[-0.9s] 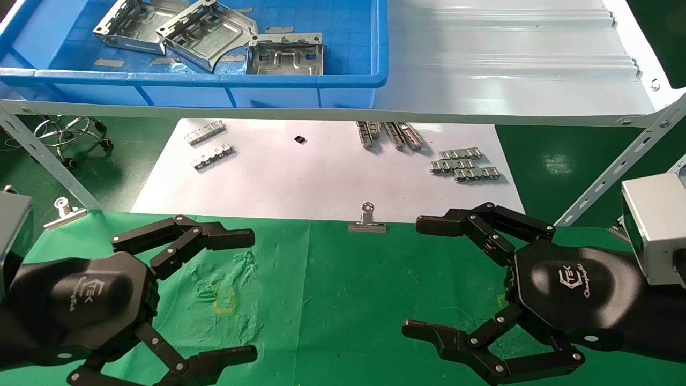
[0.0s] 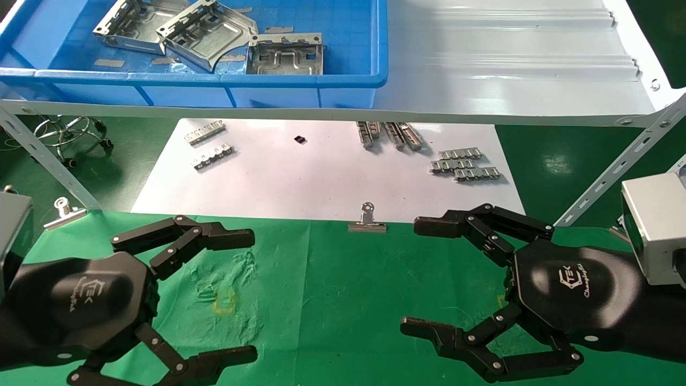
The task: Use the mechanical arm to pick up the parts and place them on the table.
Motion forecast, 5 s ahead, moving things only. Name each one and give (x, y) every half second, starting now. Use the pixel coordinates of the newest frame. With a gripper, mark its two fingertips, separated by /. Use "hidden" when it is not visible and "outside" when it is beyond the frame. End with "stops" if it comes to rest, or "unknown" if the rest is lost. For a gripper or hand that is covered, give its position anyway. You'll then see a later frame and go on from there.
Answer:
stamped metal bracket: (208, 35) (208, 35) (208, 35) (208, 35) (208, 35) (208, 35) (210, 35) (208, 32) (206, 4) (212, 57) (219, 109)
robot's left gripper: (234, 337)/(234, 247) (253, 203)/(235, 138) (249, 75)/(219, 32) (217, 18)/outside (197, 21)/outside (199, 36)/(162, 10) (195, 33)/(170, 16) (187, 27)/(177, 20) outside outside (199, 93)/(196, 83)
robot's right gripper: (375, 329)/(384, 233) (368, 316)/(377, 240) (361, 292)/(366, 258) (361, 278)/(362, 270) stops

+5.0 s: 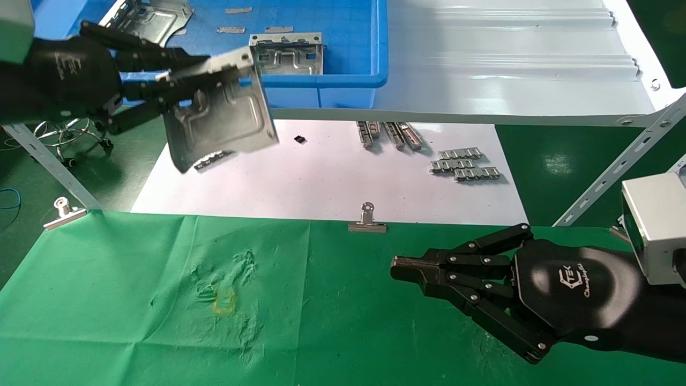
stamped metal bracket: (219, 109) (216, 263) (220, 335) (225, 309) (226, 302) stops
robot's left gripper: (199, 93)/(196, 83) (210, 271)/(211, 261) (218, 309)/(220, 301) (222, 289)/(223, 283) (222, 283)/(223, 274) (225, 281)/(226, 256) (235, 295)/(235, 246) (243, 303)/(240, 240) (242, 314)/(240, 242) (235, 344)/(236, 256) (229, 371)/(234, 270)
robot's right gripper: (361, 276)/(362, 272) (361, 276)/(362, 272) (361, 276)/(362, 272) (361, 276)/(362, 272) (361, 276)/(362, 272) (361, 276)/(362, 272) (361, 277)/(362, 271) (361, 289)/(365, 261) (366, 312)/(375, 243) (374, 328)/(384, 233) (376, 331)/(386, 232)

